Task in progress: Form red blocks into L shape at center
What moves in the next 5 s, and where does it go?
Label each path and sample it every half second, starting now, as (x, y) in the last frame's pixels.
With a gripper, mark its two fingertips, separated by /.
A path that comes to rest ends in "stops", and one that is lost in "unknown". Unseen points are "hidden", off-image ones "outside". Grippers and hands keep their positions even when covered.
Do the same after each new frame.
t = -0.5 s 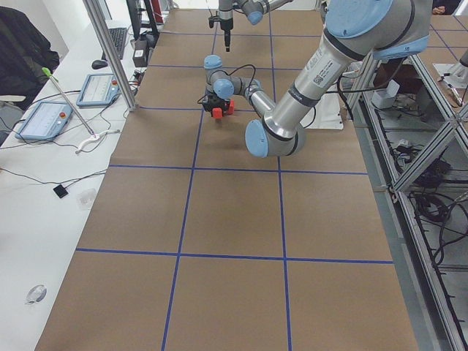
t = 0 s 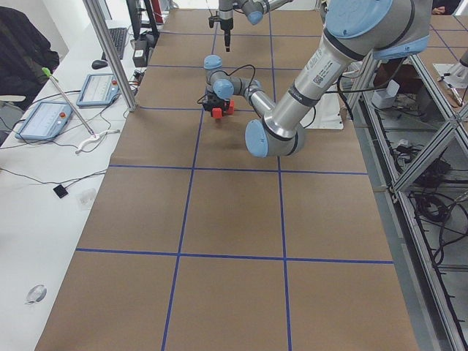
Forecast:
robot's left gripper: (222, 116)/(213, 116) (223, 116)/(213, 116) (222, 115)/(213, 116) (222, 116)/(213, 116) (222, 116)/(213, 116) (222, 116)/(213, 116) (222, 116)/(213, 116) (223, 115)/(212, 116) (225, 114)/(209, 115) (225, 113)/(210, 113) (234, 120)/(217, 117)

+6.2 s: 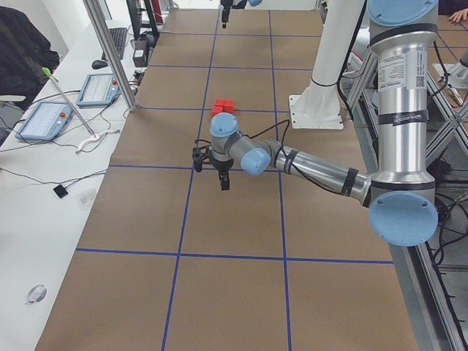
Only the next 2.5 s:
robot's left gripper: (223, 190)/(220, 171) (209, 220)/(210, 197) (208, 229)/(209, 206) (207, 228)/(209, 205) (204, 222)/(205, 199) (203, 229)/(201, 205)
robot's right gripper: (224, 29)/(227, 23) (226, 20)/(227, 15) (226, 21)/(226, 14) (225, 20)/(226, 14) (225, 19)/(225, 13) (223, 15)/(224, 9)

